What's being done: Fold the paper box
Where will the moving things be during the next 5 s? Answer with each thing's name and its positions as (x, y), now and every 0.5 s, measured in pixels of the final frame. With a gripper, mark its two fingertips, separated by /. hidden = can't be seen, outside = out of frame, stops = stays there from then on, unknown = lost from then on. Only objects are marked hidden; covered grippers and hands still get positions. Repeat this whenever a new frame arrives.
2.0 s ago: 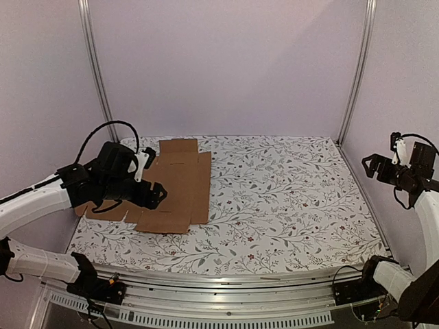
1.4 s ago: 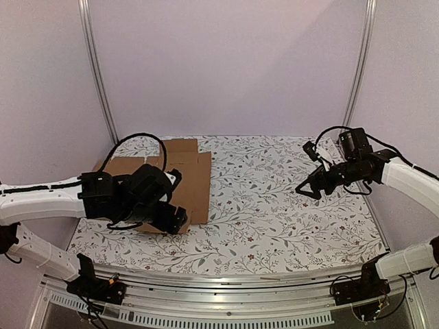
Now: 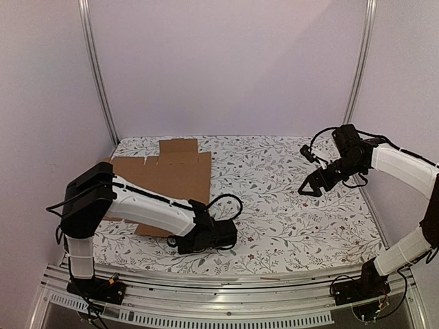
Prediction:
brown cardboard box blank: (154, 187) (154, 187) (159, 186) (188, 181) (218, 178) (218, 178) (218, 178) (211, 186) (199, 219) (195, 229) (195, 229)
robot's left gripper: (181, 232)/(181, 232) (200, 221)/(203, 241) (168, 224)/(169, 234) (229, 207)/(233, 217) (189, 174)/(209, 186) (143, 192)/(164, 194) (135, 187)/(155, 187) (133, 185)/(153, 185) (144, 186)/(165, 188) (157, 161)/(178, 164) (166, 172)/(178, 174)
robot's right gripper: (300, 191)/(312, 182) (309, 184)/(322, 177) (309, 184)/(321, 177) (312, 183)/(325, 176) (306, 188)/(319, 176) (259, 224)/(259, 200) (235, 220)/(234, 202) (234, 217)/(234, 216) (285, 248)/(277, 239) (301, 226)/(296, 203) (304, 230)/(306, 208)

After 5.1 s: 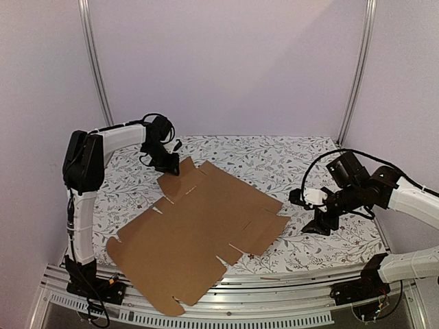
brown cardboard box blank: (195, 229) (221, 222) (228, 221) (233, 220) (233, 219) (233, 219) (231, 219) (230, 215) (233, 214) stops
robot's left gripper: (171, 173)/(178, 174) (182, 170)/(182, 170) (173, 180)/(173, 180) (167, 183)/(174, 179) (165, 169)/(175, 165) (170, 180)/(173, 180) (173, 180)/(173, 180) (174, 172)/(175, 172) (180, 168)/(180, 168) (181, 161)/(181, 161) (180, 158)/(180, 158)
robot's right gripper: (303, 230)/(306, 209) (301, 223)/(307, 205) (300, 223)/(305, 206) (300, 203)/(308, 189) (294, 165)/(305, 165) (297, 173)/(307, 176) (288, 170)/(296, 174) (287, 161)/(296, 161) (273, 161)/(279, 149) (269, 148)/(274, 133) (266, 151)/(268, 144)

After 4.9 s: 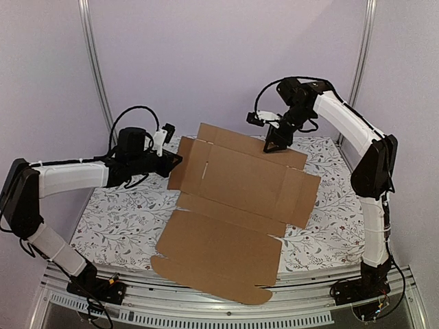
brown cardboard box blank: (232, 211) (231, 211) (233, 212) (226, 207) (222, 204) (224, 206) (226, 208) (226, 210) stops
robot's left gripper: (181, 159)/(181, 159) (175, 153)/(179, 155) (164, 106)/(175, 112) (182, 120)/(191, 126) (181, 108)/(190, 116) (188, 106)/(196, 118) (193, 105)/(201, 120) (207, 120)/(212, 137) (206, 121)/(211, 140) (159, 95)/(169, 114) (192, 118)/(198, 135)
robot's right gripper: (266, 151)/(268, 143) (266, 150)/(266, 149) (269, 155)/(269, 155) (267, 150)/(267, 150) (265, 143)/(265, 143) (267, 147)/(267, 147) (268, 146)/(268, 146) (269, 149)/(269, 149) (268, 155)/(268, 155) stops

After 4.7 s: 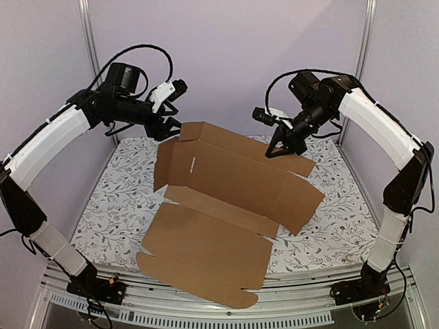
brown cardboard box blank: (226, 211) (227, 212) (232, 213) (234, 215) (234, 216) (239, 215) (244, 214) (245, 213) (247, 212) stops
robot's left gripper: (178, 113)/(186, 130) (197, 120)/(202, 134) (203, 127)/(206, 139) (212, 139)/(213, 147) (217, 147)/(217, 148) (217, 147)/(217, 148) (216, 147)/(216, 147) (216, 146)/(216, 147) stops
robot's right gripper: (268, 156)/(268, 155) (268, 155)/(268, 155) (270, 160)/(270, 160) (271, 162)/(271, 162) (269, 160)/(269, 160) (303, 127)/(303, 119) (315, 142)/(317, 137) (320, 130)/(322, 125) (305, 146)/(307, 140) (302, 146)/(303, 137) (298, 147)/(298, 141)

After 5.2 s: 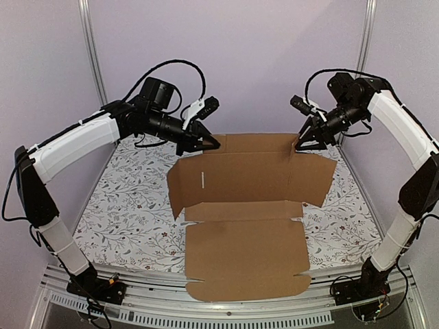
brown cardboard box blank: (249, 212) (251, 215) (251, 214) (255, 217) (259, 221) (260, 219) (258, 222) stops
robot's left gripper: (219, 145)/(219, 146) (220, 145)/(220, 146) (221, 142)/(221, 146) (193, 130)/(205, 144) (186, 158)/(196, 165) (194, 163)/(199, 167) (202, 169)/(202, 169) (200, 164)/(201, 164) stops
robot's right gripper: (296, 149)/(295, 142) (287, 146)/(287, 144) (287, 144)/(287, 144) (289, 148)/(288, 148) (291, 155)/(291, 155) (294, 153)/(294, 152) (280, 153)/(280, 142) (267, 152)/(268, 142) (269, 147)/(271, 136) (271, 151)/(273, 140) (273, 166)/(274, 163)

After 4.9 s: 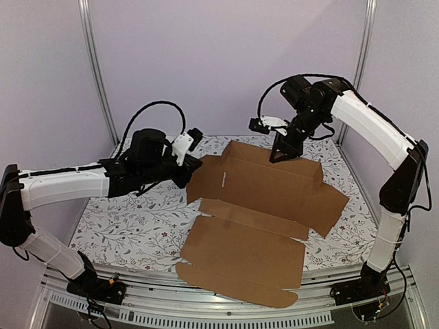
brown cardboard box blank: (256, 219) (258, 222) (260, 221) (263, 219) (265, 208) (253, 191) (239, 184) (229, 178) (223, 175) stops
robot's left gripper: (201, 163)/(201, 163) (203, 166)/(203, 166) (204, 165)/(205, 165) (209, 167)/(210, 168) (193, 153)/(206, 160) (158, 171)/(174, 173) (172, 147)/(185, 151) (175, 145)/(188, 150) (177, 139)/(188, 145) (176, 136)/(182, 141) (178, 138)/(180, 140)
robot's right gripper: (272, 161)/(273, 156) (276, 172)/(277, 167) (275, 161)/(275, 160) (273, 159)/(273, 159) (272, 152)/(272, 152) (294, 127)/(294, 127) (289, 134)/(289, 134) (290, 135)/(290, 135) (289, 131)/(289, 131) stops

